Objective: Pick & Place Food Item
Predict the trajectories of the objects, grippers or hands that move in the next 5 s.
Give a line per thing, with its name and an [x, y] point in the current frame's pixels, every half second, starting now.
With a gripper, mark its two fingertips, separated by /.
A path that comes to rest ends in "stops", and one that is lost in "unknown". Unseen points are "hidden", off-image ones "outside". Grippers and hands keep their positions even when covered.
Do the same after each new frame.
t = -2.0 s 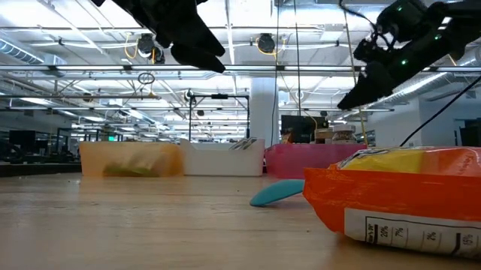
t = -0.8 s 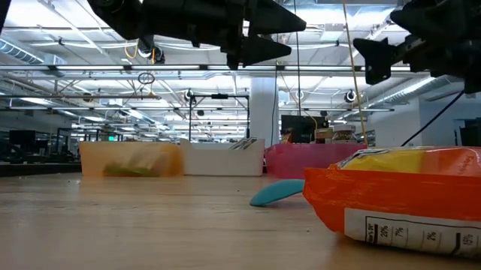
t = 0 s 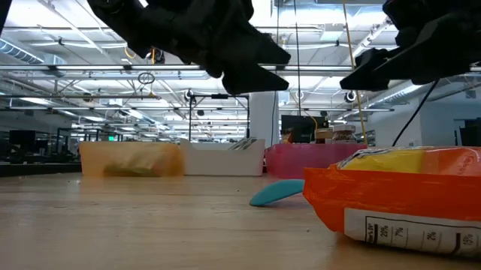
orange ramen packet: [410, 200] [410, 200] [410, 200] [409, 200] [407, 200] [403, 193] [400, 185] [396, 178] [388, 174] [382, 170] [381, 169]
teal plastic spoon: [338, 190] [338, 190] [338, 190] [338, 190] [338, 190] [332, 190] [327, 189] [321, 189] stops
robot's left gripper: [287, 86]/[287, 60] [295, 125]/[291, 92] [335, 172]/[335, 135] [332, 188]/[334, 157] [346, 172]/[348, 155] [340, 181]/[342, 170] [339, 178]/[339, 177] [323, 124]/[323, 124] [318, 118]/[318, 118] stops
robot's right gripper: [372, 80]/[342, 90] [368, 70]/[336, 82] [348, 87]/[328, 90] [346, 77]/[326, 81] [346, 78]/[326, 82] [345, 78]/[326, 82] [346, 80]/[327, 83] [347, 80]/[328, 86] [368, 83]/[344, 106] [388, 102]/[358, 133] [389, 112]/[362, 140]

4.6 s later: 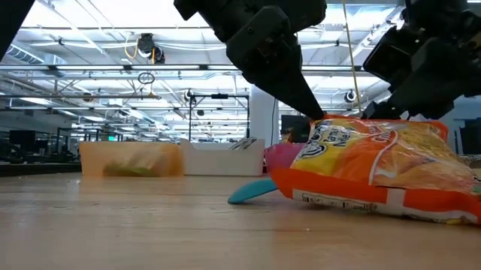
orange ramen packet: [381, 170] [381, 169] [381, 168] [380, 168] [373, 163] [367, 159] [362, 155] [358, 152] [356, 151] [354, 150] [295, 92]
robot's left gripper: [318, 115]/[318, 115] [317, 116]/[317, 116] [320, 114]/[320, 114] [318, 115]/[318, 115] [318, 59]/[317, 42] [307, 79]/[308, 57] [312, 105]/[313, 81] [307, 120]/[307, 101] [311, 107]/[311, 105] [311, 105]/[311, 105] [276, 38]/[276, 38]
robot's right gripper: [386, 110]/[358, 141] [386, 115]/[364, 138] [377, 132]/[377, 133] [376, 124]/[376, 124] [363, 117]/[363, 117] [342, 105]/[342, 105] [339, 98]/[339, 98] [339, 97]/[339, 97] [339, 99]/[339, 99] [338, 94]/[336, 95] [349, 42]/[322, 58]

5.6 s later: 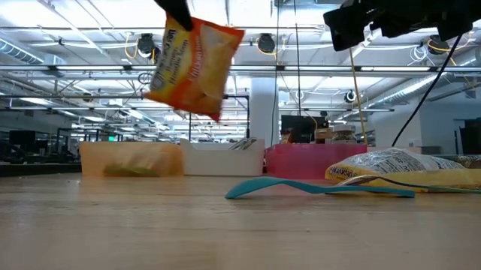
orange ramen packet: [195, 67] [169, 80] [143, 92] [129, 116] [128, 120] [125, 131] [123, 144] [124, 146] stops
robot's left gripper: [193, 32]/[193, 32] [170, 51]/[170, 51] [148, 71]/[148, 71] [125, 100]/[125, 100] [131, 98]/[131, 98] [125, 114]/[125, 114] [125, 128]/[125, 128] [124, 128]/[127, 129] [122, 127]/[134, 131] [166, 99]/[176, 96] [224, 38]/[227, 26]
robot's right gripper: outside/[324, 21] outside/[324, 21] [344, 22]/[319, 39] [343, 21]/[319, 38] [342, 18]/[317, 34] [342, 18]/[318, 34] [342, 18]/[317, 34] [343, 20]/[318, 36] [343, 20]/[318, 36] [343, 20]/[318, 36] [345, 26]/[320, 41]

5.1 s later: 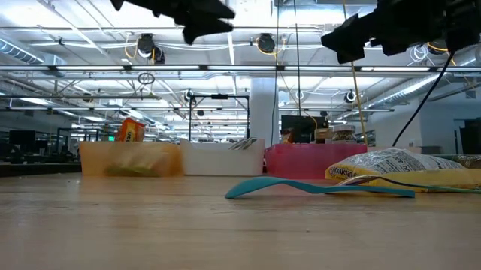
teal plastic spoon: [318, 187] [318, 187] [318, 187] [318, 187] [318, 187] [318, 187] [310, 188] [299, 188] [287, 174] [262, 139] [236, 105]
robot's left gripper: [233, 30]/[234, 17] [281, 10]/outside [289, 41]/[288, 21] [281, 76]/[276, 53] [281, 132]/[283, 121] [294, 121]/[299, 108] [299, 172]/[306, 168] [286, 194]/[292, 193] [273, 204]/[273, 205] [233, 193]/[232, 193] [224, 93]/[223, 92]
robot's right gripper: [348, 30]/[322, 44] [350, 12]/[326, 31] [352, 21]/[326, 37] [354, 29]/[329, 44] [354, 29]/[328, 44] [354, 30]/[328, 45] [354, 34]/[329, 48] [354, 32]/[328, 47] [354, 33]/[328, 47] [354, 33]/[329, 47] [351, 35]/[326, 44]

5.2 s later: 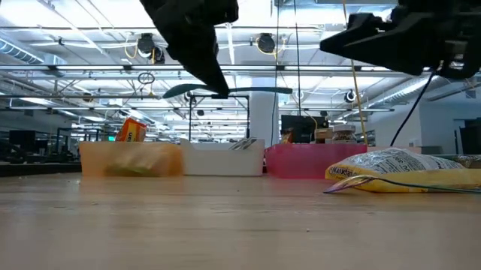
teal plastic spoon: [226, 91] [235, 83] [239, 76] [240, 76] [239, 76] [240, 82] [258, 98] [252, 82] [241, 77] [234, 101] [226, 125]
robot's left gripper: [227, 93]/[227, 92] [237, 87]/[237, 86] [239, 82]/[239, 80] [240, 81]/[239, 79] [240, 88]/[240, 80] [257, 56]/[255, 46] [203, 24]/[197, 11] [193, 57]/[189, 45] [183, 57]/[181, 43] [183, 55]/[180, 42] [182, 58]/[181, 46]
robot's right gripper: [340, 55]/[321, 51] [287, 85]/[281, 65] [279, 84]/[277, 67] [278, 78]/[278, 76] [278, 77]/[278, 76] [278, 79]/[278, 79] [289, 101]/[289, 100] [285, 66]/[285, 66] [258, 76]/[258, 75] [255, 99]/[255, 99] [244, 126]/[244, 126]

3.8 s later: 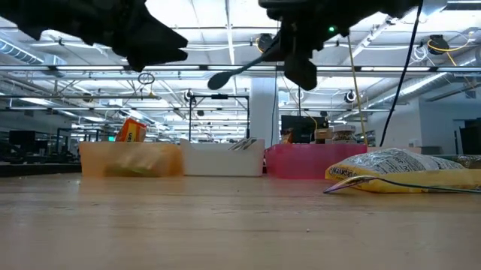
teal plastic spoon: [244, 67] [237, 92] [229, 116] [223, 137] [224, 144] [225, 147] [222, 151] stops
robot's left gripper: [189, 55]/[188, 42] [182, 55]/[179, 40] [182, 58]/[181, 45] [181, 64]/[180, 53] [180, 67]/[179, 55] [178, 72]/[177, 61] [174, 82]/[174, 70] [189, 78]/[189, 63] [223, 84]/[222, 68] [243, 78]/[242, 64] [246, 72]/[248, 57]
robot's right gripper: [266, 62]/[266, 62] [256, 91]/[256, 91] [250, 123]/[250, 123] [237, 131]/[237, 130] [236, 134]/[237, 129] [235, 110]/[237, 100] [271, 55]/[271, 51] [315, 87]/[311, 85] [354, 73]/[335, 84] [376, 142]/[355, 146] [390, 162]/[373, 161]

